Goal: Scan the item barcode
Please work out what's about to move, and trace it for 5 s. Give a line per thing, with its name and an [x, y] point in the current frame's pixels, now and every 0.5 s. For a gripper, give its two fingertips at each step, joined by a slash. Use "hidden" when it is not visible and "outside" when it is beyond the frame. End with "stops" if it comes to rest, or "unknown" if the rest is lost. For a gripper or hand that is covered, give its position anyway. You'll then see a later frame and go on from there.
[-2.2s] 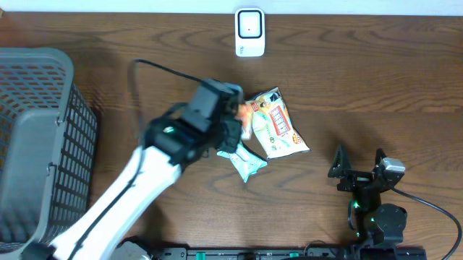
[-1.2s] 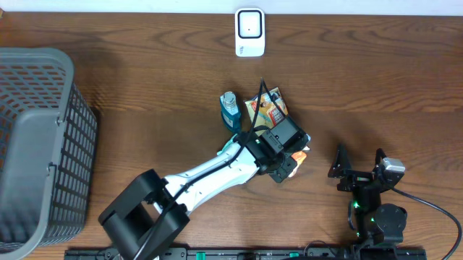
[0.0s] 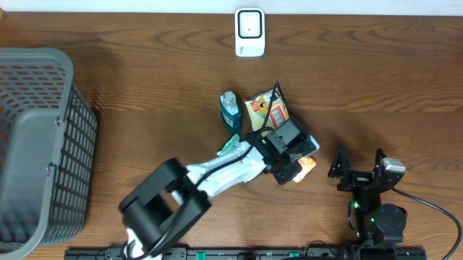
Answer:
small orange packet: [302, 168] [291, 150] [286, 137] stops
pale yellow snack bag: [276, 124] [262, 111] [253, 102] stops
robot's left gripper: [292, 167]/[292, 168] [283, 146]/[284, 147] [271, 131]/[292, 150] [276, 115]/[299, 138] [250, 44]/[292, 79] [163, 27]/[204, 56] [89, 57]/[149, 78] [51, 127]/[129, 144] [19, 222]/[110, 231] [12, 250]/[106, 255] outside/[74, 250]

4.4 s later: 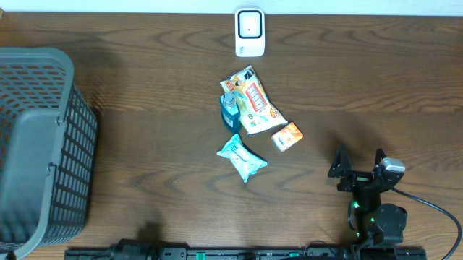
robot's left gripper: [12, 250]/[106, 255] outside/[86, 258] outside/[87, 202] [70, 148]/[133, 150] [108, 135]/[156, 140] [125, 140]/[166, 145] [131, 146]/[170, 151] stops
robot's right gripper: [341, 144]/[376, 149] [341, 144]/[376, 149] [341, 144]/[376, 149] [341, 144]/[376, 149] [341, 144]/[376, 149] [332, 145]/[359, 149] [323, 149]/[344, 149] [303, 165]/[322, 155] [319, 154]/[351, 151] [313, 132]/[347, 137] [295, 127]/[321, 130]

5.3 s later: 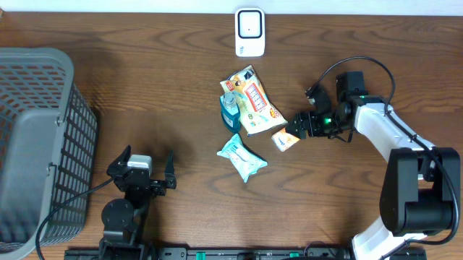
small orange packet: [287, 136] [287, 137] [284, 138] [281, 138] [282, 146] [287, 168] [287, 179] [290, 173] [299, 159] [307, 145] [315, 114]
robot's right gripper: [287, 130]/[307, 128] [285, 135]/[298, 130] [286, 136]/[298, 129] [286, 135]/[287, 135] [287, 137]/[288, 137] [295, 174]/[296, 174] [295, 180]/[296, 180] [295, 182]/[296, 182] [296, 185]/[296, 186] [298, 178]/[299, 178] [334, 102]/[335, 102]

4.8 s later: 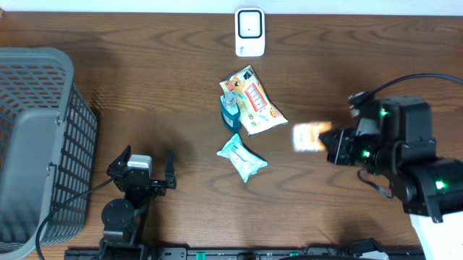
small orange packet: [313, 136] [318, 79] [302, 33] [262, 11] [250, 11] [247, 9] [253, 8] hidden [453, 137] [461, 148] hidden
robot's right gripper: [323, 134]/[324, 134] [333, 74]/[333, 74] [315, 30]/[315, 29] [264, 12]/[265, 12] [254, 9]/[254, 9] [249, 14]/[250, 14] outside [458, 84]/[458, 84] outside outside [324, 49]/[350, 52]

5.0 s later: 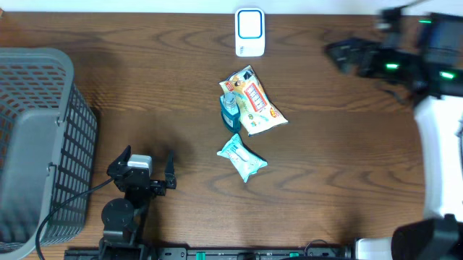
teal mouthwash bottle: [230, 113] [230, 113] [230, 113] [230, 113] [230, 113] [230, 113] [230, 113] [230, 112] [230, 112] [236, 111] [250, 111]
robot's right gripper: [324, 49]/[350, 52] [236, 83]/[263, 71] [213, 82]/[244, 64] [204, 74]/[239, 57] [205, 90]/[237, 77] [211, 103]/[240, 90] [213, 106]/[242, 93] [219, 110]/[236, 102] [224, 107]/[233, 103] [224, 108]/[233, 104] [258, 99]/[265, 98]

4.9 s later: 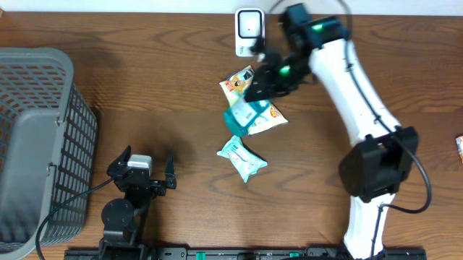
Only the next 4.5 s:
teal mouthwash bottle: [247, 112] [264, 108] [278, 107] [288, 110] [294, 113] [299, 109] [300, 109] [300, 113] stops
robot's right gripper: [248, 99]/[255, 98] [283, 92]/[286, 92] [282, 91]/[283, 91] [291, 93]/[291, 88] [298, 110]/[299, 98] [291, 96]/[296, 88] [286, 97]/[294, 92] [293, 99]/[303, 95] [286, 101]/[311, 92] [293, 90]/[331, 89]

